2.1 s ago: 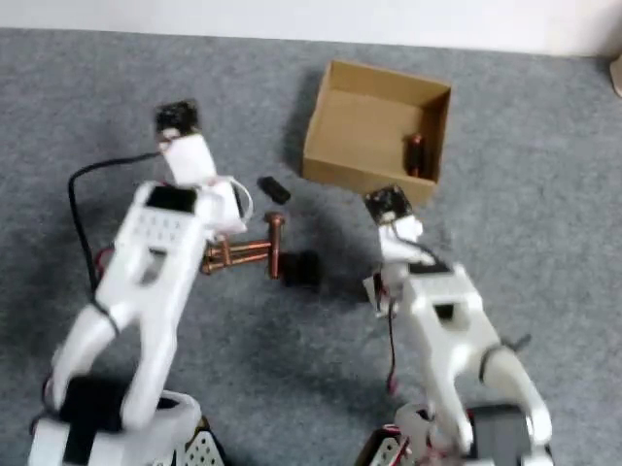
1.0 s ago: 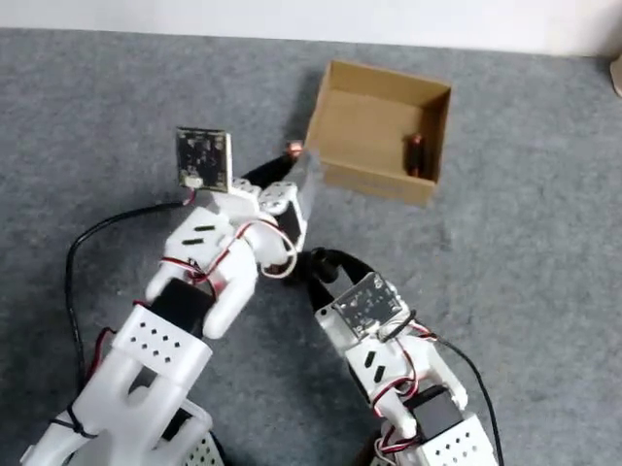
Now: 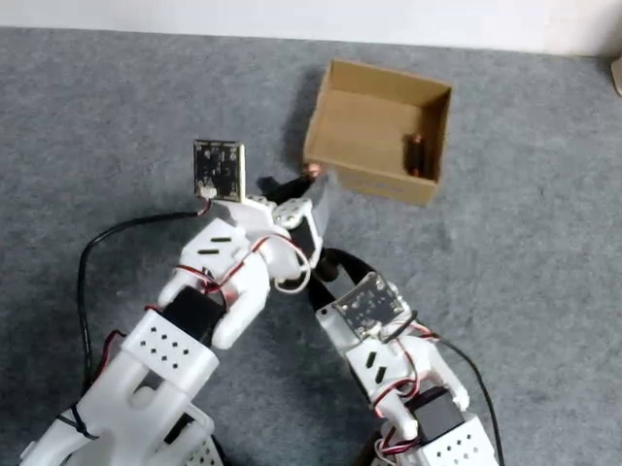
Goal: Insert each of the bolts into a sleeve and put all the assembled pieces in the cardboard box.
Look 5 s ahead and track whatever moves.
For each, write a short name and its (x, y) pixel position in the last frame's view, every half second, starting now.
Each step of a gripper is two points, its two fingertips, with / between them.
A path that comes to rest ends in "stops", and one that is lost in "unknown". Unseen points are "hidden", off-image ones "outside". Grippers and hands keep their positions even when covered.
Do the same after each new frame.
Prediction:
copper bolt: (319, 203) (322, 211) (326, 217) (330, 217) (338, 222) (346, 241) (350, 245) (358, 252) (358, 247) (363, 242) (365, 220)
black sleeve: (326, 266) (328, 267) (338, 264) (344, 262) (347, 259) (352, 259) (355, 258) (360, 255) (359, 249) (364, 244) hidden
left gripper: (310, 178)/(328, 173) (313, 187)/(332, 181) (319, 191)/(335, 186) (323, 193)/(339, 189) (330, 201)/(345, 196) (336, 223)/(352, 218) (340, 227)/(357, 222) (338, 219)/(375, 228) (300, 201)/(324, 206) (280, 202)/(294, 204) (274, 205)/(289, 208)
right gripper: (311, 258)/(329, 249) (314, 259)/(332, 249) (326, 255)/(344, 246) (330, 252)/(349, 244) (335, 250)/(354, 242) (341, 250)/(362, 243) (345, 249)/(368, 242) (348, 247)/(372, 240) (345, 239)/(369, 232) (349, 233)/(371, 226) (355, 214)/(376, 208)

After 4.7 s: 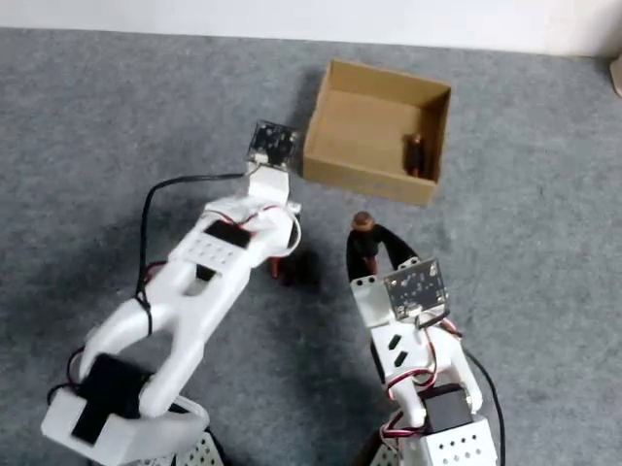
copper bolt: (366, 241) (364, 206) (362, 170) hidden hidden hidden hidden (401, 149) stops
black sleeve: (366, 244) hidden hidden hidden hidden hidden hidden hidden hidden (408, 141) (408, 141)
left gripper: (274, 205)/(290, 208) (273, 205)/(289, 208) (272, 205)/(288, 208) (272, 205)/(288, 208) (272, 205)/(288, 208) (272, 205)/(288, 208) (264, 205)/(280, 207) (250, 206)/(266, 206) (196, 212)/(212, 212) (160, 221)/(177, 219) (158, 228)/(175, 226)
right gripper: (352, 232)/(374, 225) (357, 202)/(378, 196) (362, 173)/(381, 167) (370, 157)/(390, 152) (382, 149)/(402, 145) (393, 142)/(413, 139) (398, 127)/(420, 125) (399, 106)/(423, 104) (397, 83)/(422, 79) (356, 160)/(380, 151) (305, 252)/(327, 242)

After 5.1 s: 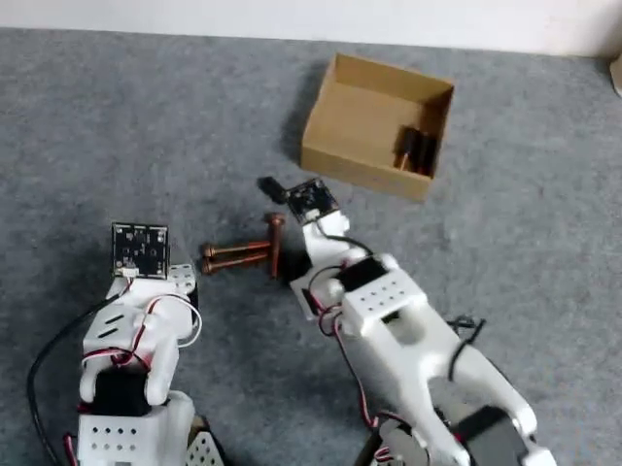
black sleeve: (290, 269) hidden hidden hidden hidden hidden (279, 270) (278, 271) (277, 273) (277, 274) (274, 277)
left gripper: (158, 230)/(175, 228) (158, 230)/(175, 228) (206, 235)/(221, 239) (253, 240)/(268, 249) (289, 244)/(304, 256) (273, 234)/(293, 246) (267, 232)/(289, 242) stops
right gripper: (296, 264)/(319, 253) (291, 262)/(311, 253) (320, 265)/(340, 259) (349, 268)/(369, 264) (372, 269)/(392, 266) stops

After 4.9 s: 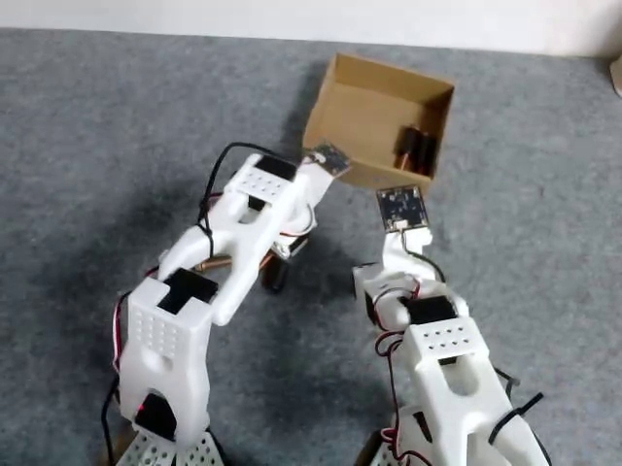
copper bolt: (277, 243) hidden (263, 176) (252, 170) (287, 207) (298, 223) (300, 232) (295, 227) (295, 234) (307, 253) (320, 262)
black sleeve: hidden hidden (330, 252) (326, 256) (328, 263) (330, 269) (331, 276) (319, 273) (316, 276) (316, 277) (324, 275)
left gripper: (273, 235)/(286, 245) (267, 213)/(281, 219) (260, 175)/(276, 181) (247, 163)/(265, 163) (281, 206)/(300, 204) (292, 222)/(310, 221) (294, 228)/(311, 227) (288, 223)/(306, 223) (288, 230)/(306, 230) (291, 245)/(310, 247) (257, 230)/(284, 240)
right gripper: (372, 265)/(392, 262) (372, 265)/(392, 262) (329, 253)/(349, 245) (314, 246)/(333, 236) (314, 249)/(333, 238) (317, 255)/(335, 244) (319, 261)/(337, 251) (306, 261)/(328, 249) (302, 266)/(326, 253) (303, 268)/(332, 255) (309, 263)/(334, 251)

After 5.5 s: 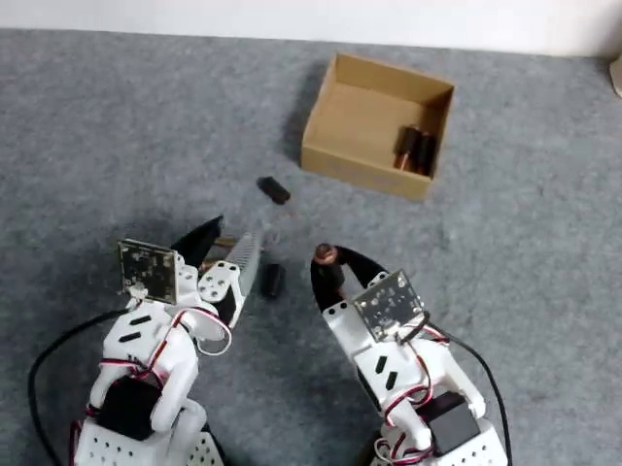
copper bolt: (332, 271) hidden hidden hidden hidden (390, 142) hidden (394, 139) stops
black sleeve: (332, 273) hidden hidden hidden hidden hidden hidden (392, 128) stops
left gripper: (223, 216)/(259, 232) (223, 219)/(256, 234) (223, 223)/(254, 235) (223, 226)/(252, 237) (223, 226)/(252, 237) (223, 226)/(252, 237) (205, 224)/(232, 230) (172, 224)/(201, 221) (164, 224)/(194, 219) stops
right gripper: (315, 258)/(336, 247) (337, 213)/(358, 204) (359, 168)/(380, 161) (381, 122)/(401, 118) (380, 101)/(403, 97) (378, 81)/(405, 76) (305, 88)/(325, 76) (274, 231)/(298, 218) (261, 270)/(291, 266) (259, 277)/(287, 277) (266, 274)/(292, 275)

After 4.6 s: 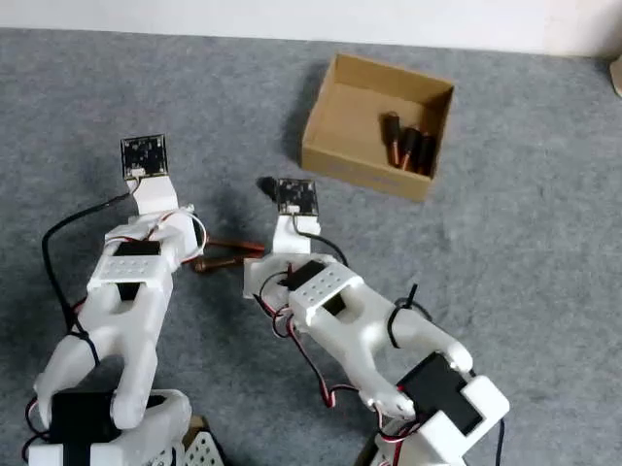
black sleeve: hidden hidden (265, 284) hidden hidden hidden (362, 234) hidden (375, 229) stops
left gripper: (164, 223)/(194, 218) (164, 223)/(194, 218) (164, 223)/(194, 218) (163, 223)/(192, 218) (162, 223)/(191, 217) (167, 224)/(193, 215) (188, 227)/(209, 209) (202, 240)/(223, 222) (205, 255)/(222, 238) stops
right gripper: (259, 279)/(286, 279) (267, 273)/(293, 274) (269, 273)/(293, 274) (260, 280)/(284, 280) (252, 287)/(274, 286) (282, 265)/(303, 265) (358, 233)/(379, 233) (365, 236)/(385, 236) (367, 227)/(388, 228) stops

